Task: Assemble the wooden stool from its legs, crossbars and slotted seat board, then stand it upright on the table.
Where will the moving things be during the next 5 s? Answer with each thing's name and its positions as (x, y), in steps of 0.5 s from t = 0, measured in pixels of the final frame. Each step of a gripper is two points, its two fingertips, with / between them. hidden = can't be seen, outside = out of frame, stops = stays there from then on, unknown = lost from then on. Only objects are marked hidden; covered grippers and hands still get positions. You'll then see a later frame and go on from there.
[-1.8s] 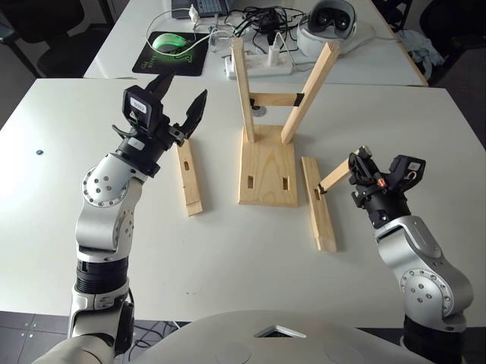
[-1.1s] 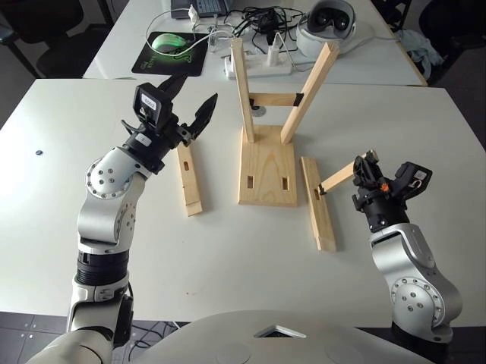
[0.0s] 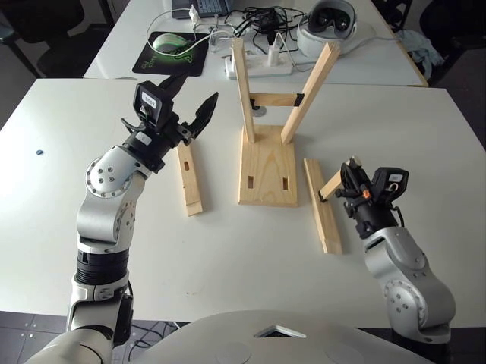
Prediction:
wooden crossbar with black taped ends: (338, 180) (340, 191) (328, 180) (327, 177) (332, 180) (340, 190) (342, 193) (337, 187) (334, 181) stops
left gripper: (188, 72)/(218, 92) (209, 74)/(235, 97) (206, 69)/(234, 93) (205, 67)/(234, 92) (202, 67)/(232, 90) (206, 68)/(235, 93) (214, 60)/(241, 86) (213, 58)/(241, 84) (211, 55)/(239, 81) (209, 54)/(238, 80) (189, 64)/(220, 85)
right gripper: (344, 164)/(353, 158) (345, 180)/(354, 177) (330, 168)/(338, 163) (327, 162)/(334, 157) (333, 165)/(339, 159) (341, 177)/(349, 173) (344, 182)/(352, 179) (339, 175)/(347, 171) (335, 168)/(342, 163) (314, 192)/(336, 192) (341, 143)/(368, 137)

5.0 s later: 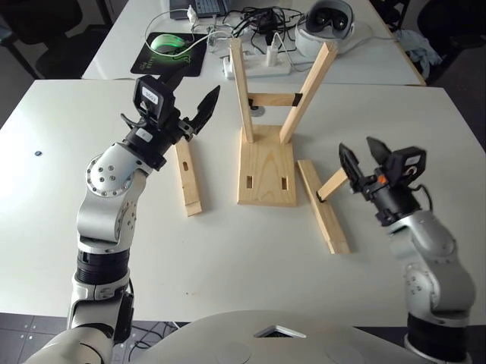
left gripper: (189, 64)/(220, 85) (177, 65)/(211, 83) (173, 67)/(208, 83) (177, 63)/(211, 81) (183, 61)/(215, 81) (189, 59)/(220, 79) (190, 58)/(221, 79) (194, 55)/(225, 78) (189, 59)/(220, 81) (191, 60)/(221, 82) (207, 54)/(234, 79)
right gripper: (341, 143)/(368, 137) (337, 68)/(349, 66) (334, 95)/(340, 93) (346, 106)/(351, 103) (355, 102)/(360, 99) (341, 114)/(346, 111) (347, 98)/(352, 95) (360, 80)/(366, 77) (373, 72)/(379, 68) (390, 64)/(397, 60) (346, 125)/(352, 121)

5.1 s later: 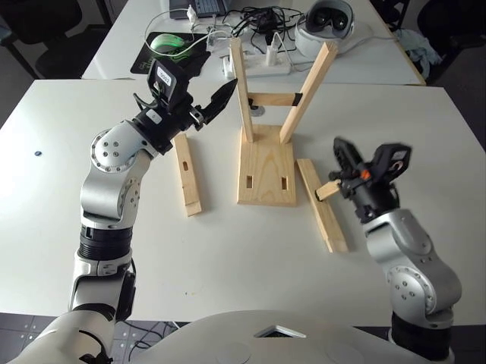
slotted wooden leg: (321, 205) (321, 205) (321, 205) (321, 205) (322, 205) (321, 205) (321, 205) (325, 200) (349, 154) (372, 94) (346, 71)
wooden crossbar with black taped ends: (333, 187) (332, 187) (331, 187) (332, 187) (332, 187) (334, 187) (335, 187) (342, 180) (386, 138) (426, 90) (410, 66)
left gripper: (210, 52)/(238, 78) (192, 58)/(223, 80) (174, 64)/(207, 82) (159, 76)/(194, 91) (153, 83)/(188, 98) (157, 85)/(191, 101) (163, 79)/(197, 96) (168, 74)/(200, 93) (149, 75)/(176, 82) (154, 64)/(176, 69) (192, 66)/(205, 70)
right gripper: (334, 140)/(339, 137) (342, 159)/(348, 155) (350, 178)/(357, 172) (339, 198)/(351, 188) (329, 216)/(346, 201) (326, 236)/(346, 221) (320, 228)/(341, 216) (327, 221)/(344, 212) (348, 180)/(364, 176) (366, 132)/(380, 133) (345, 119)/(360, 119)

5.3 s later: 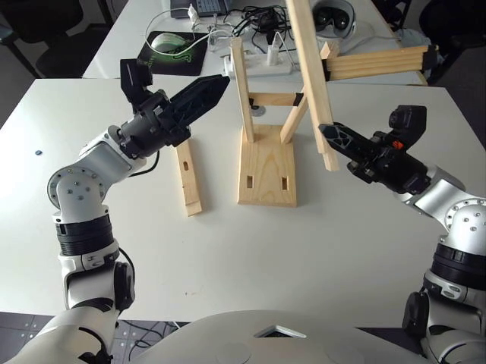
slotted wooden leg: (311, 74) (278, 93) (257, 107) (252, 116) (250, 128) (248, 133) (229, 117) (223, 111) (228, 115) (234, 126) (224, 139)
wooden crossbar with black taped ends: (380, 63) (347, 80) (325, 92) (321, 99) (316, 107) (312, 113) (291, 107) (282, 102) (284, 99) (287, 103) (269, 122)
left gripper: (221, 75)/(229, 77) (231, 82)/(237, 76) (234, 86)/(238, 74) (224, 88)/(231, 69) (229, 73)/(228, 61) (230, 72)/(227, 64) (214, 55)/(215, 45) (206, 51)/(209, 42) (205, 60)/(210, 54) (209, 77)/(214, 77) (205, 98)/(212, 107)
right gripper: (318, 126)/(333, 123) (299, 151)/(312, 141) (287, 168)/(297, 154) (285, 175)/(293, 160) (283, 182)/(289, 166) (282, 185)/(285, 168) (288, 204)/(291, 183) (279, 202)/(289, 179) (258, 183)/(279, 161) (253, 175)/(278, 153) (264, 193)/(287, 172)

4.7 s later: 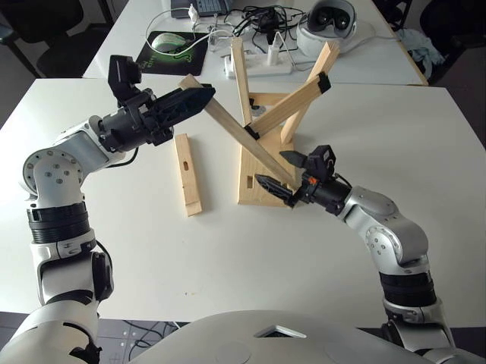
wooden stool seat with two legs and crossbar: (275, 135) (275, 135) (276, 135) (277, 135) (278, 136) (277, 136) (277, 137) (276, 139) (274, 142) (276, 146) (270, 147)
slotted wooden leg: (238, 133) (216, 143) (219, 144) (223, 145) (225, 143) (227, 143) (231, 146) (235, 150) (235, 155) (237, 164) (237, 169)
wooden crossbar with black taped ends: (289, 106) (256, 133) (261, 137) (265, 142) (269, 145) (271, 151) (275, 158) (278, 162) (277, 166) (279, 174) (279, 177)
left gripper: (212, 86)/(216, 90) (201, 107)/(209, 118) (208, 110)/(213, 125) (214, 113)/(216, 132) (219, 111)/(219, 132) (226, 113)/(223, 133) (235, 118)/(231, 139) (241, 122)/(238, 143) (240, 128)/(239, 149) (243, 141)/(242, 163) (235, 162)/(235, 193)
right gripper: (255, 175)/(279, 152) (270, 206)/(292, 184) (268, 206)/(290, 186) (267, 207)/(289, 187) (263, 209)/(287, 189) (260, 212)/(285, 190) (258, 214)/(283, 189) (256, 216)/(281, 190) (254, 220)/(278, 193) stops

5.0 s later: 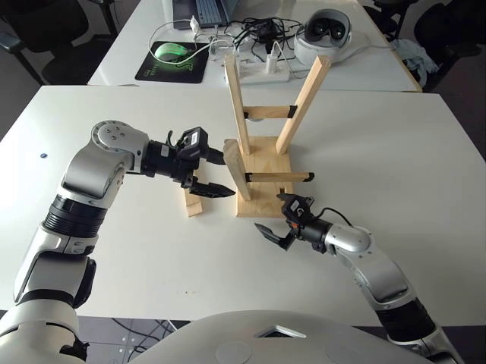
wooden stool seat with two legs and crossbar: (270, 147) (270, 148) (270, 149) (273, 150) (277, 150) stops
slotted wooden leg: (237, 169) (236, 171) (236, 172) (229, 167) (224, 161) (224, 161) (223, 161) (222, 160) (222, 159) (221, 158) (220, 155)
wooden crossbar with black taped ends: (279, 177) (279, 177) (279, 178) (271, 178) (265, 177) (265, 177) (265, 177) (265, 177) stops
slotted wooden leg: (189, 176) (189, 176) (189, 176) (188, 177) (187, 177) (185, 176) (180, 174) (175, 172) stops
left gripper: (235, 162)/(235, 193) (189, 154)/(210, 181) (163, 166)/(207, 176) (164, 176)/(206, 181) (163, 184)/(201, 192) (158, 186)/(195, 194) (151, 182)/(185, 192) (144, 177)/(174, 188) (138, 172)/(166, 183) (144, 175)/(173, 189) (151, 175)/(175, 186)
right gripper: (254, 223)/(276, 196) (255, 224)/(277, 196) (256, 225)/(277, 197) (251, 227)/(272, 198) (248, 228)/(268, 199) (248, 228)/(268, 199) (247, 227)/(268, 199) (246, 227)/(268, 199) stops

